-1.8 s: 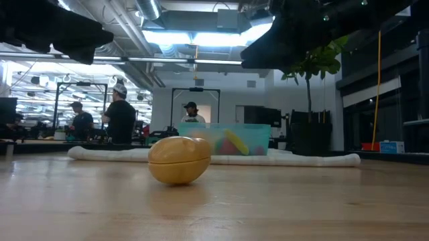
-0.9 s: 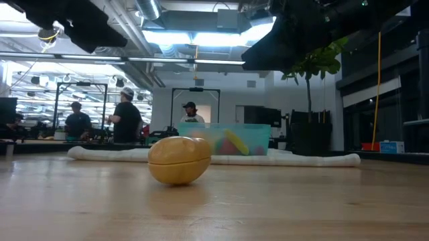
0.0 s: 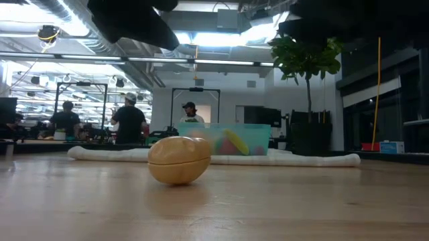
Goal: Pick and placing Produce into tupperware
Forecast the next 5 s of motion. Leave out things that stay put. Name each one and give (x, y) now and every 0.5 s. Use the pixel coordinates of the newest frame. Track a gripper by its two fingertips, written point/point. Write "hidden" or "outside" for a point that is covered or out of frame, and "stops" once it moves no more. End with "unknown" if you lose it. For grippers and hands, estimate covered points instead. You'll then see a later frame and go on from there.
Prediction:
tan toy potato: (180, 161) (180, 161) (180, 161) (180, 161) (180, 161) (185, 161) (214, 164) (225, 163) stops
robot's left gripper: (175, 45)/(169, 11) (187, 93)/(205, 68) (179, 114)/(200, 94) (171, 109)/(194, 83) (197, 94)/(222, 58) (168, 110)/(191, 97) (177, 141)/(203, 135) (185, 141)/(213, 135) (188, 136)/(217, 126) (226, 119)/(259, 100) (231, 118)/(265, 99)
robot's right gripper: (286, 13)/(274, 29) (341, 18)/(317, 37) (357, 24)/(328, 43) stops

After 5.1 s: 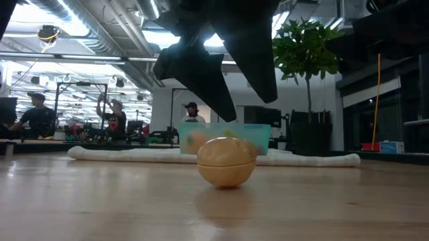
tan toy potato: (227, 163) (227, 163) (227, 162) (220, 163) (215, 163) (210, 162) (205, 161) (219, 55) (238, 9) (239, 1) (220, 13)
robot's left gripper: (232, 117)/(265, 100) (231, 126)/(265, 113) (222, 148)/(256, 141) (208, 159)/(241, 154) (200, 167)/(229, 165) (197, 182)/(213, 184) (194, 184)/(209, 187) (218, 86)/(228, 77) (232, 33)/(240, 21) (279, 2)/outside (234, 16)/outside
robot's right gripper: (357, 27)/(328, 46) (357, 27)/(328, 46) (358, 29)/(329, 48) (358, 31)/(329, 50) (358, 32)/(329, 50) (358, 33)/(329, 52) (359, 35)/(330, 53) (360, 40)/(330, 57) (379, 30)/(342, 50) (379, 26)/(342, 48) (377, 22)/(341, 44)

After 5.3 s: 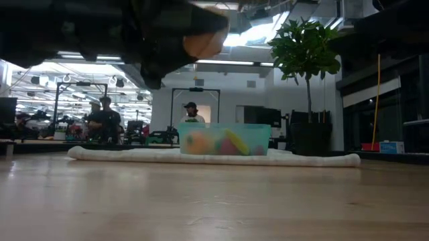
tan toy potato: (205, 33) (201, 61) (207, 73) (221, 96) (216, 103) (224, 94) (223, 97) (222, 99) (226, 120) (215, 135) (211, 140)
robot's left gripper: (220, 44)/(223, 24) (211, 67)/(220, 57) (209, 77)/(220, 71) (225, 99)/(233, 95) (220, 109)/(227, 106) (226, 101)/(231, 101) (225, 100)/(230, 99) (223, 102)/(227, 102) (228, 126)/(232, 126) (230, 140)/(233, 141) (225, 138)/(230, 142)
robot's right gripper: (361, 25)/(331, 44) (350, 31)/(326, 48) (335, 39)/(319, 53) (317, 48)/(308, 59) (306, 54)/(301, 64) (306, 55)/(300, 65) (307, 59)/(301, 68) (306, 59)/(301, 68) (307, 63)/(301, 71) stops

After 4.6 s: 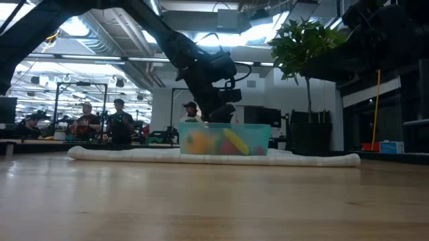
robot's left gripper: (230, 140)/(233, 142) (225, 138)/(229, 142) (241, 107)/(243, 104) (212, 55)/(210, 48) (155, 36)/(148, 29) (119, 32)/(107, 24) (113, 45)/(99, 39) (112, 58)/(97, 52) (113, 67)/(100, 62) stops
robot's right gripper: (308, 66)/(302, 74) (308, 66)/(302, 74) (307, 63)/(302, 72) (310, 58)/(302, 67) (312, 51)/(302, 62) (311, 34)/(304, 45) (350, 25)/(339, 35) (349, 48)/(339, 55) (347, 48)/(338, 57) (347, 48)/(338, 57) (342, 50)/(334, 58)

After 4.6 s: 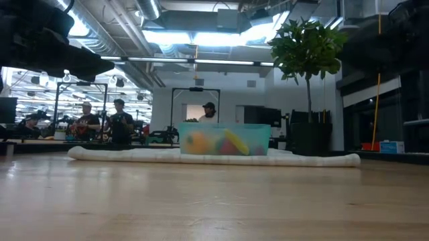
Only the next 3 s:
robot's right gripper: (346, 47)/(338, 56) (344, 52)/(335, 60) (344, 55)/(335, 63) stops

